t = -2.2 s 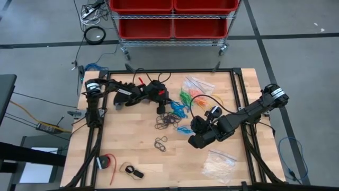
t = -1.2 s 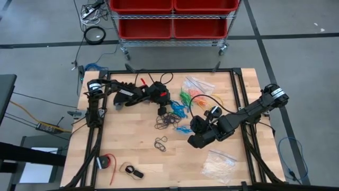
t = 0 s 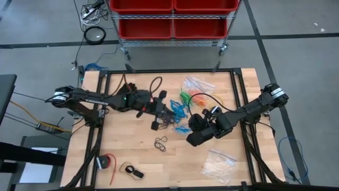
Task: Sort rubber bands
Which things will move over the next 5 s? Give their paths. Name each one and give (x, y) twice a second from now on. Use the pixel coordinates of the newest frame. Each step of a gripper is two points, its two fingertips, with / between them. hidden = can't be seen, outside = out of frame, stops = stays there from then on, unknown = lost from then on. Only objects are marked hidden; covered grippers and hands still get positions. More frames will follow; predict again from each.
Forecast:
clear plastic zip bag: (185, 128) (183, 128) (183, 129) (182, 128) (181, 128) (182, 127) (183, 129) (183, 133) (183, 135) (184, 138) (184, 139)
small bunch of blue rubber bands: (182, 129) (180, 129) (180, 130) (179, 128) (179, 129) (181, 129) (182, 131) (183, 136) (181, 138) (182, 141) (181, 141)
robot's left gripper: (176, 115)/(176, 115) (180, 124)/(180, 124) (182, 126)/(182, 126) (178, 136)/(177, 139) (178, 129)/(175, 135) (176, 129)/(176, 130) (176, 129)/(176, 129) (177, 129)/(177, 129) (178, 128)/(178, 128) (178, 132)/(178, 132) (175, 134)/(175, 134)
robot's right gripper: (190, 125)/(190, 125) (188, 125)/(188, 125) (187, 126)/(187, 126) (186, 125)/(186, 125) (185, 125)/(185, 125) (184, 127)/(184, 126) (189, 131)/(191, 129) (191, 135)/(192, 133) (192, 133)/(192, 133) (189, 124)/(189, 124) (189, 129)/(190, 128)

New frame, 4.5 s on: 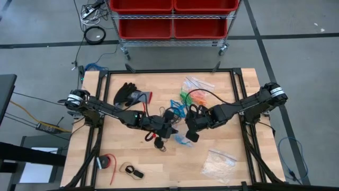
clear plastic zip bag: (184, 138) (184, 139) (183, 140) (182, 142) (181, 140) (180, 132) (178, 127) (179, 128) (178, 124) stops
small bunch of blue rubber bands: (182, 141) (181, 141) (180, 141) (179, 143) (179, 141) (176, 131) (174, 126) (179, 129) (182, 126) stops
robot's left gripper: (178, 132)/(178, 132) (175, 134)/(175, 134) (176, 135)/(176, 135) (176, 135)/(176, 135) (174, 135)/(174, 135) (175, 137)/(174, 138) (178, 135)/(177, 137) (180, 127)/(178, 134) (166, 120)/(166, 128) (173, 118)/(174, 126) (178, 121)/(178, 129)
robot's right gripper: (189, 124)/(189, 124) (189, 129)/(190, 128) (191, 136)/(193, 132) (192, 141)/(193, 139) (192, 137)/(192, 137) (189, 132)/(189, 132) (189, 124)/(189, 124) stops

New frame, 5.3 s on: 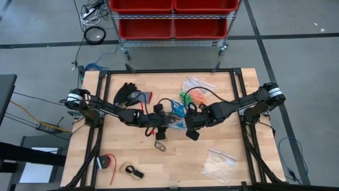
clear plastic zip bag: (177, 124) (179, 126) (180, 129) (181, 130) (181, 132) (182, 134) stops
small bunch of blue rubber bands: (181, 125) (181, 126) (182, 128) (182, 129) (181, 129) (180, 130) (178, 130) stops
blue rubber band: (175, 105) (175, 105) (175, 105) (176, 105) (176, 105) (176, 106) (177, 106) (177, 106) (175, 105) (170, 102) (166, 103)
robot's left gripper: (171, 118)/(172, 126) (163, 112)/(164, 119) (167, 100)/(169, 106) (173, 101)/(174, 107) (172, 108)/(172, 108) (172, 103)/(172, 104) (172, 96)/(174, 101) (175, 99)/(178, 103) (172, 102)/(172, 102) (170, 96)/(170, 96) (165, 99)/(165, 99)
robot's right gripper: (191, 123)/(191, 123) (192, 124)/(192, 124) (193, 127)/(193, 127) (194, 128)/(194, 128) (194, 132)/(194, 132) (194, 133)/(194, 133) (193, 133)/(193, 133) stops

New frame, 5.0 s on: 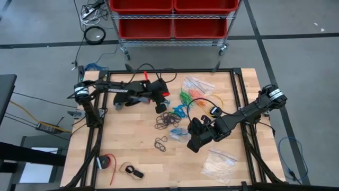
blue rubber band: (166, 103) (162, 106) (162, 103) (164, 104) (166, 104) (167, 105) (167, 106) (169, 105) (171, 105) stops
robot's left gripper: (165, 99)/(165, 99) (157, 105)/(157, 106) (159, 99)/(160, 101) (166, 110)/(166, 112) (164, 105)/(164, 107) (167, 107)/(167, 109) (167, 104)/(168, 108) (168, 107)/(168, 108) (172, 105)/(172, 105) (169, 99)/(169, 99) (174, 110)/(174, 110)

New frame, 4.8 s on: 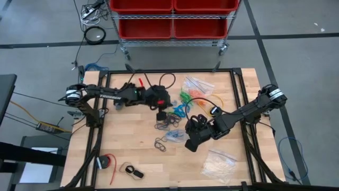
blue rubber band: (172, 104) (172, 113) (168, 107) (165, 102) (166, 102) (165, 103) (165, 103) (164, 101) (164, 102) (163, 104) (163, 106)
robot's left gripper: (172, 105)/(172, 105) (176, 113)/(176, 113) (168, 105)/(168, 105) (162, 102)/(162, 102) (165, 104)/(165, 105) (164, 102)/(165, 107) (162, 102)/(163, 106) (162, 102)/(162, 103) (162, 102)/(162, 102) (162, 102)/(162, 102) (166, 111)/(166, 111)

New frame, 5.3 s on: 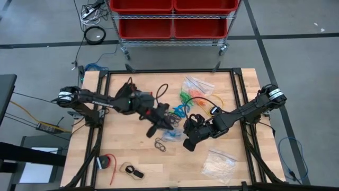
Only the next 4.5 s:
small bunch of blue rubber bands: (171, 134) (172, 136) (174, 135) (174, 135) (175, 136) (177, 135) (178, 135) (178, 135) (176, 135) (174, 136)
robot's left gripper: (173, 129)/(173, 129) (174, 136)/(174, 136) (176, 130)/(176, 130) (178, 135)/(178, 135) (179, 141)/(179, 141) (181, 135)/(181, 135) (178, 127)/(178, 127) (177, 126)/(177, 132) (170, 137)/(166, 143) (170, 139)/(166, 144)

